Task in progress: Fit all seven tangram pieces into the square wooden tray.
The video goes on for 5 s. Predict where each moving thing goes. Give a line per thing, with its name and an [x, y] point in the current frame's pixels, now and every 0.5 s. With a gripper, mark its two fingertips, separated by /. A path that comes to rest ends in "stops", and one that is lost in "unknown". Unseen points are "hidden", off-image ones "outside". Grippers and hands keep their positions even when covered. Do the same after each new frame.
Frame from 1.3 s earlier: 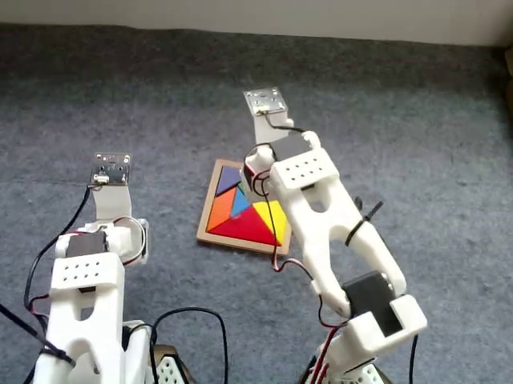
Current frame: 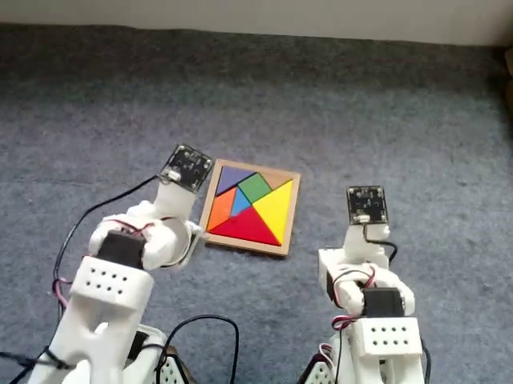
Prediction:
left gripper: [168, 238]/[175, 242] [206, 218]/[213, 222] [224, 205]/[230, 209] [221, 199]/[227, 203] [199, 199]/[205, 203] [141, 232]/[148, 235] [121, 265]/[129, 266] [124, 272]/[132, 273] [126, 278]/[134, 279] stops
right gripper: [346, 265]/[355, 265] [345, 271]/[355, 272] [350, 265]/[359, 266] [349, 268]/[359, 269] [349, 272]/[358, 274] stops

